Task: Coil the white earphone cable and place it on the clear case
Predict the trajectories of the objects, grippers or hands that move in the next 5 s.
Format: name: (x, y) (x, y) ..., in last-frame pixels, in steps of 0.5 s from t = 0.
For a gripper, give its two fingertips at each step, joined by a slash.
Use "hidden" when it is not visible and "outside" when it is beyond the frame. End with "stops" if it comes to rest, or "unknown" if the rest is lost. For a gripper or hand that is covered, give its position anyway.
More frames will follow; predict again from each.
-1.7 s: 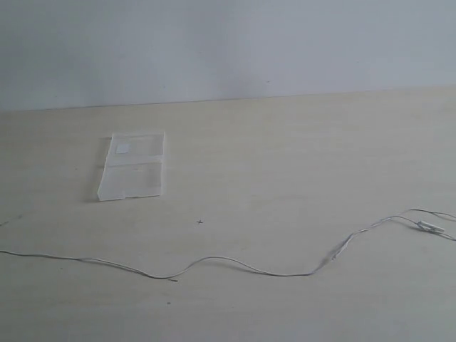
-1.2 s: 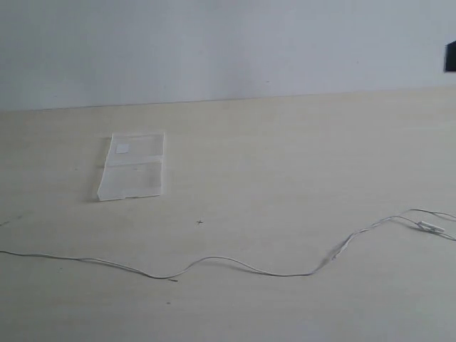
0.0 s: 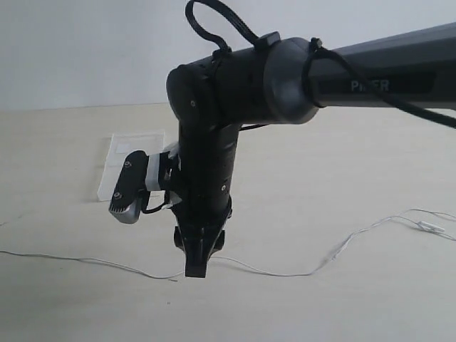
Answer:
white earphone cable: (278, 256) (278, 256) (278, 256) (278, 257) (271, 250) (230, 203) (219, 145) (259, 139) (250, 149) (244, 134) (243, 145)
robot's right gripper: (196, 265)/(200, 235) (185, 280)/(187, 249) (193, 275)/(194, 245) (197, 276)/(198, 261) (211, 261)/(211, 260) (163, 134)/(164, 133) outside outside outside outside outside

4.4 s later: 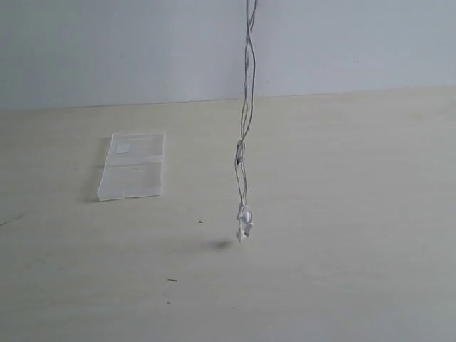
white earphone cable: (244, 132) (243, 143) (244, 152) (247, 156) (240, 154) (233, 151) (234, 150) (247, 150) (252, 149) (248, 146) (244, 114)
robot's left gripper: outside outside (108, 88)/(110, 90) (206, 103)/(235, 124) (235, 105)/(271, 121) (249, 112)/(271, 121) (262, 122)/(274, 128) (261, 121)/(276, 129) (262, 121)/(277, 129) (266, 120)/(268, 121) (257, 81)/(258, 81)

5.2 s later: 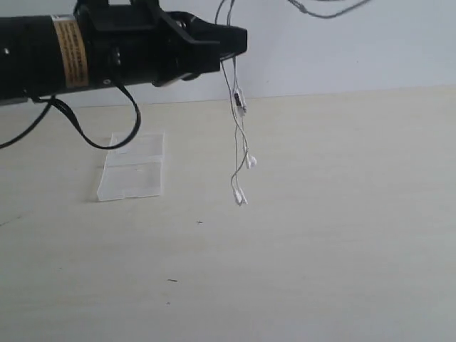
white earphone cable: (241, 93) (224, 100) (208, 107) (184, 102) (154, 88) (134, 70) (133, 80) (126, 88) (132, 91) (139, 88) (146, 85)
robot's left gripper: (247, 38)/(248, 39) (222, 11)/(223, 11) outside outside outside outside outside outside outside outside outside
robot's right gripper: outside (321, 83)/(323, 81) (329, 194)/(369, 147) (213, 173)/(275, 132) (156, 132)/(220, 98) (115, 102)/(184, 71) (101, 108)/(179, 73) (102, 91)/(179, 64) (94, 79)/(171, 55) (84, 81)/(160, 59) (76, 80)/(153, 58)

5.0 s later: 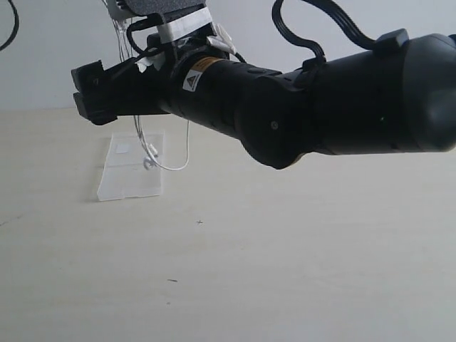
white earphone cable: (146, 85) (141, 83) (138, 80) (146, 73) (172, 58) (198, 54) (222, 54) (246, 39) (148, 53) (130, 81) (111, 108)
robot's left gripper: outside outside outside outside outside (162, 55)/(164, 55) (163, 57)/(197, 65) (140, 116)/(166, 122) (54, 179)/(55, 179) outside outside
robot's right gripper: (76, 80)/(153, 58) (89, 78)/(144, 62) (107, 73)/(128, 68) (117, 79)/(121, 78) (177, 40)/(180, 39) (186, 32)/(189, 30) (232, 35)/(235, 34) (242, 1)/outside (156, 27)/(159, 25) (90, 75)/(93, 73) (101, 80)/(104, 79)

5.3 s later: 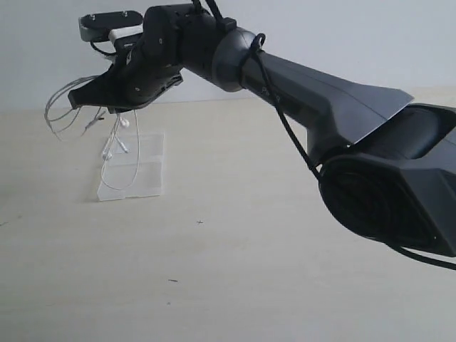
white earphone cable: (100, 125) (94, 103) (87, 83) (104, 121) (118, 146) (125, 161) (116, 172) (110, 172) (112, 176) (112, 176) (109, 174)
robot's right gripper: (112, 107)/(115, 106) (104, 90)/(107, 90) (101, 77)/(104, 76) (109, 99)/(112, 98) (129, 131)/(131, 130) (143, 151)/(145, 150) (127, 179)/(150, 173) (115, 164)/(150, 157) (120, 167)/(144, 162) (120, 183)/(146, 178) (120, 179)/(137, 177)

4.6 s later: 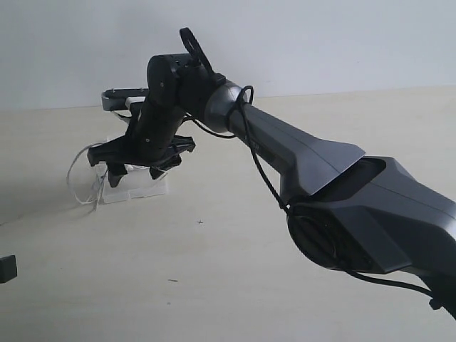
white earphone cable: (110, 175) (109, 173) (107, 171) (109, 172) (108, 172) (107, 172) (108, 172) (107, 167) (104, 154) (109, 153) (110, 150)
robot's left gripper: outside outside (14, 196)/(15, 196) (15, 218)/(16, 218) (41, 186)/(41, 186) (49, 202)/(50, 203) (68, 171)/(69, 171) (79, 124)/(80, 124) (103, 99)/(103, 99) (117, 97)/(117, 98) (118, 92)/(118, 93)
robot's right gripper: (112, 183)/(152, 177) (123, 179)/(134, 177) (106, 162)/(135, 159) (108, 158)/(135, 156) (99, 165)/(133, 163) (100, 167)/(135, 165) (97, 167)/(132, 165) (96, 167)/(131, 165) (96, 168)/(130, 167) (100, 153)/(135, 150) (103, 148)/(123, 147)

